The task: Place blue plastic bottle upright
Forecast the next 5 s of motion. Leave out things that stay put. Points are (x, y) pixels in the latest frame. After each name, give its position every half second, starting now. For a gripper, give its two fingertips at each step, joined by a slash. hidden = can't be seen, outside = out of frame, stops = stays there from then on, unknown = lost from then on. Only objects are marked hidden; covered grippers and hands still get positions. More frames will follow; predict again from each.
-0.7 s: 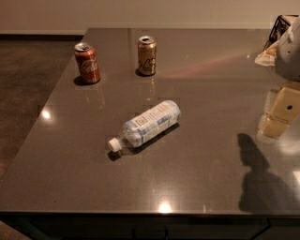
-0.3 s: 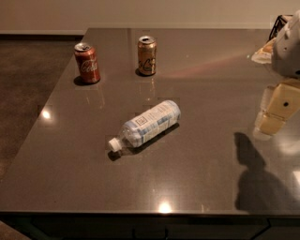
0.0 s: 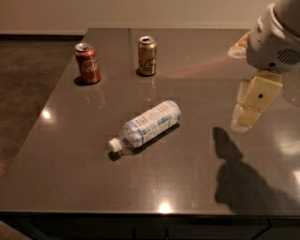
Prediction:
clear plastic bottle with blue label: (146, 126) (146, 126) (146, 126) (146, 126) (146, 126) (146, 126) (146, 126) (147, 124) (152, 116) (157, 105) (160, 91)
robot gripper: (238, 129)/(230, 53) (205, 126)/(189, 54) (185, 132)/(163, 64) (172, 143)/(144, 79) (159, 154)/(125, 93) (154, 155)/(123, 102) (150, 156)/(120, 111) (144, 147)/(129, 118) (146, 136)/(137, 112) (149, 121)/(143, 98) (148, 99)/(145, 78)

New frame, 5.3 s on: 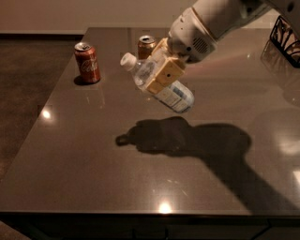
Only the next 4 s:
clear plastic bottle with blue label: (159, 84) (159, 79) (160, 77) (160, 78) (162, 82) (164, 84) stops
robot gripper: (146, 90)/(145, 70) (145, 82)/(146, 64) (146, 78)/(149, 62) (149, 77)/(152, 63) (153, 78)/(157, 65) (156, 82)/(159, 69) (157, 84)/(161, 70) (156, 86)/(161, 67) (156, 92)/(165, 60)

